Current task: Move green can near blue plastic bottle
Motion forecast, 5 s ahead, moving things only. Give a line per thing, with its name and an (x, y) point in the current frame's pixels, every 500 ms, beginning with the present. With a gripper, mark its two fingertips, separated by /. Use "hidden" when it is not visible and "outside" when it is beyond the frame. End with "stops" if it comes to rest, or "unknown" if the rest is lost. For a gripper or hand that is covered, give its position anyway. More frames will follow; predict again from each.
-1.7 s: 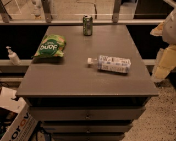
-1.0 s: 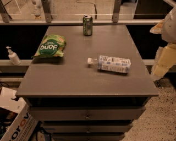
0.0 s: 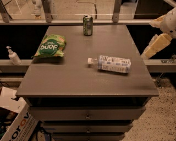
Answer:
robot gripper with yellow fingers: (144, 57)/(150, 23) (132, 51)/(144, 22) (127, 48)/(141, 21) (119, 48)/(131, 23) (109, 48)/(122, 25) (99, 45)/(114, 26) (92, 39)/(108, 23) (88, 35)/(103, 21) (84, 34)/(99, 21) (81, 33)/(95, 21) (80, 32)/(93, 21)

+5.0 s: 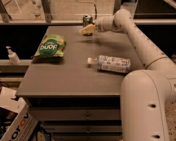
green soda can: (88, 25) (88, 25) (90, 25) (93, 23) (96, 20) (102, 24) (109, 27) (115, 35) (118, 40) (116, 40) (118, 41)
robot gripper with yellow fingers: (80, 32)/(93, 21) (82, 30)/(90, 22) (86, 28)/(91, 23) (90, 27)/(93, 22) (94, 24)/(97, 19) (101, 29)/(104, 22) (108, 33)/(111, 26) (115, 42)/(118, 33) (119, 47)/(120, 37) (117, 47)/(118, 37) (119, 48)/(121, 38)

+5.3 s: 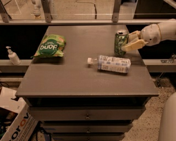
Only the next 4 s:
green soda can: (121, 42) (125, 45) (128, 50) (125, 53) (122, 56) (122, 56) (122, 56) (125, 57) (125, 57)
clear plastic bottle with blue label: (111, 64) (111, 64) (111, 64) (110, 67) (110, 69) stops
robot gripper with yellow fingers: (123, 49)/(124, 39) (127, 51)/(128, 41) (130, 55)/(130, 45) (128, 60)/(127, 50) (125, 63)/(125, 52) (125, 64)/(125, 52) (126, 63)/(125, 50) (133, 68)/(123, 46) (138, 70)/(122, 44)

